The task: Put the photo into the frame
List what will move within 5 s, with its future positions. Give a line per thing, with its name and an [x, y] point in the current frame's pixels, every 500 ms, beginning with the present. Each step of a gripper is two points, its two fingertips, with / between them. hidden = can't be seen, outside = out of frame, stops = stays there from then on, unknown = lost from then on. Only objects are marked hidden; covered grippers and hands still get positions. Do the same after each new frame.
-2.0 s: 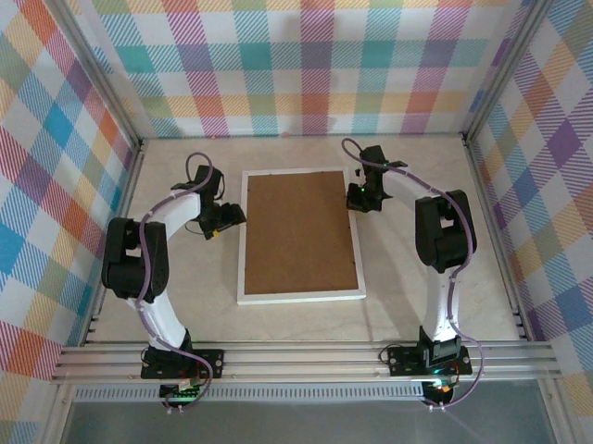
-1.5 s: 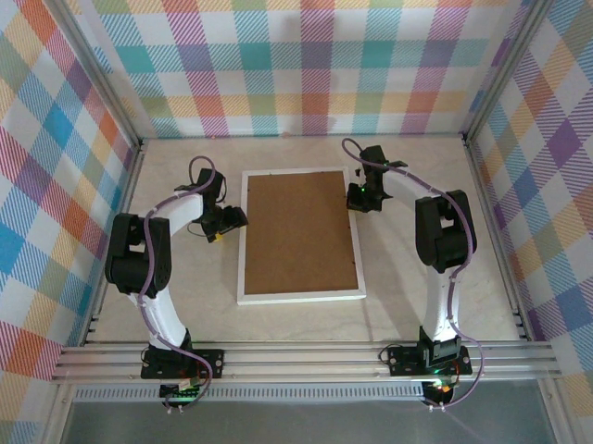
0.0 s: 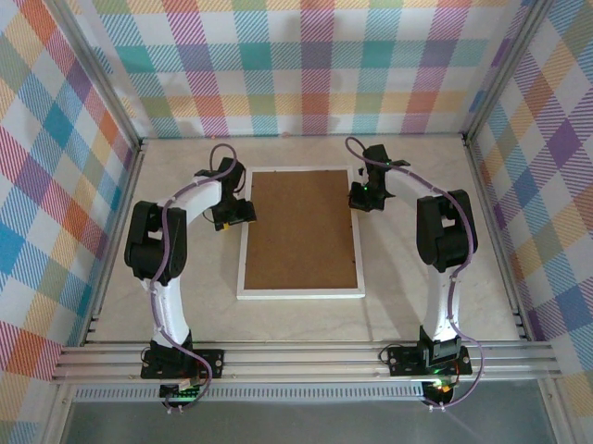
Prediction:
robot's left gripper: [231, 230]/[252, 225] [232, 229]/[253, 226] [234, 227]/[255, 224] [235, 225]/[256, 218] [218, 262]/[241, 254] [217, 270]/[240, 262] [222, 273]/[244, 265] [225, 274]/[247, 267] [237, 273]/[260, 269] [236, 258]/[260, 254] [222, 218]/[245, 206]
robot's right gripper: [352, 208]/[353, 208] [352, 208]/[353, 208] [352, 208]/[353, 208] [352, 208]/[353, 208] [351, 208]/[353, 208] [351, 208]/[353, 208] [351, 208]/[353, 208] [351, 207]/[353, 208] [356, 202]/[357, 203] [356, 203]/[359, 205] [355, 207]/[378, 213]

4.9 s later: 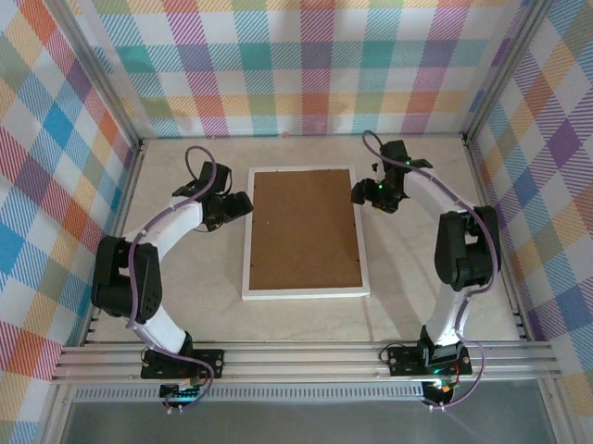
white picture frame with brown backing: [304, 231] [303, 231] [302, 231] [313, 222] [313, 222] [313, 222] [315, 227] [312, 233] [299, 228] [294, 226] [294, 226]
robot's left gripper: [222, 220]/[246, 209] [235, 216]/[258, 202] [248, 214]/[270, 201] [272, 182]/[294, 171] [236, 197]/[261, 184] [234, 253]/[260, 236] [243, 265]/[267, 247] [239, 253]/[263, 234] [233, 206]/[257, 189] [216, 210]/[241, 195] [209, 227]/[235, 215]
robot's right gripper: [355, 202]/[374, 207] [352, 247]/[379, 253] [334, 271]/[361, 276] [322, 274]/[350, 279] [351, 192]/[380, 198] [359, 168]/[386, 173] [354, 177]/[379, 183] [370, 208]/[396, 216] [349, 240]/[377, 247] [353, 205]/[373, 209] [361, 196]/[374, 197]

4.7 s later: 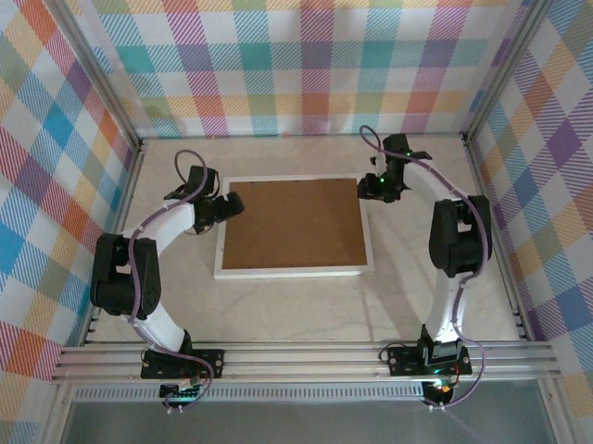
robot's left gripper: [209, 222]/[236, 208] [213, 224]/[236, 215] [217, 223]/[235, 216] [217, 225]/[235, 218] [217, 227]/[235, 220] [217, 226]/[234, 219] [217, 226]/[235, 219] [214, 226]/[236, 215] [213, 227]/[236, 214] [213, 237]/[236, 224] [216, 238]/[238, 224]
robot's right gripper: [360, 196]/[373, 198] [361, 196]/[375, 197] [361, 195]/[375, 196] [359, 196]/[373, 198] [352, 196]/[369, 196] [349, 197]/[368, 197] [341, 203]/[361, 203] [364, 197]/[388, 198] [361, 244]/[384, 246] stops

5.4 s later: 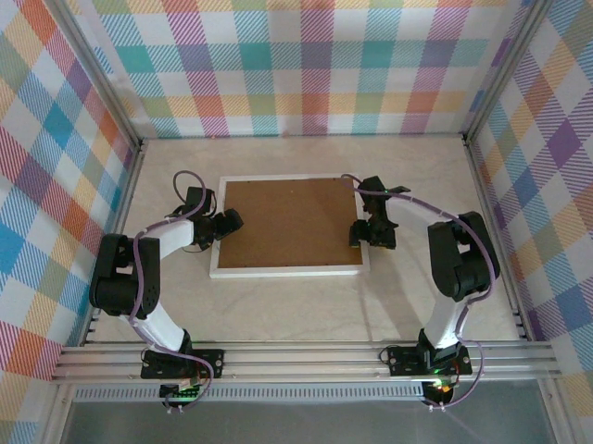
white picture frame with brown backing: [289, 226] [289, 226] [289, 226] [289, 225] [290, 224] [291, 224] [291, 224] [291, 224] [291, 226] [298, 237] [304, 240]
robot's left gripper: [216, 238]/[238, 224] [216, 238]/[238, 224] [214, 235]/[236, 221] [215, 233]/[237, 218] [217, 232]/[239, 217] [213, 233]/[235, 218] [199, 232]/[220, 213] [191, 237]/[209, 216] [192, 237]/[209, 222] [202, 231]/[218, 219] [208, 220]/[225, 211]
robot's right gripper: [355, 246]/[378, 247] [346, 245]/[368, 250] [358, 227]/[381, 230] [362, 244]/[385, 247] [360, 247]/[383, 250] [359, 242]/[382, 245] [357, 204]/[374, 205] [356, 213]/[367, 214] [361, 217]/[363, 217] [371, 224]/[373, 224] [373, 221]/[375, 221]

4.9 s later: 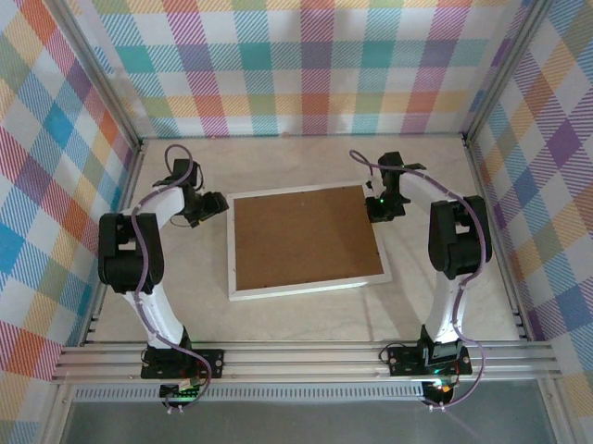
robot's left gripper: [207, 219]/[224, 210] [211, 226]/[230, 218] [214, 229]/[233, 221] [220, 228]/[238, 220] [221, 224]/[240, 217] [215, 210]/[239, 198] [200, 247]/[225, 233] [204, 272]/[228, 258] [207, 279]/[232, 265] [211, 279]/[235, 266] [217, 276]/[242, 268]

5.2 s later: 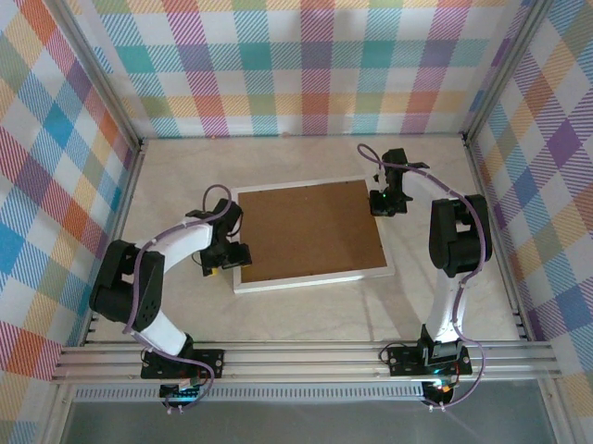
white picture frame with brown backing: [308, 233] [306, 234] [304, 234] [302, 235] [302, 235] [302, 235] [301, 232] [312, 240] [321, 246] [321, 246] [313, 229]
robot's left gripper: [219, 275]/[245, 269] [217, 272]/[245, 269] [219, 244]/[248, 238] [217, 181]/[242, 167] [236, 163]/[257, 152] [241, 178]/[261, 167] [241, 189]/[260, 176] [257, 212]/[276, 200] [246, 225]/[269, 214] [247, 226]/[270, 216] [251, 240]/[274, 229]
robot's right gripper: [374, 215]/[376, 215] [375, 215]/[376, 215] [369, 217]/[375, 217] [368, 214]/[387, 214] [352, 272]/[384, 277] [337, 275]/[366, 288] [335, 243]/[364, 255] [333, 215]/[361, 226] [359, 247]/[390, 257] [347, 258]/[374, 273] [346, 213]/[373, 225]

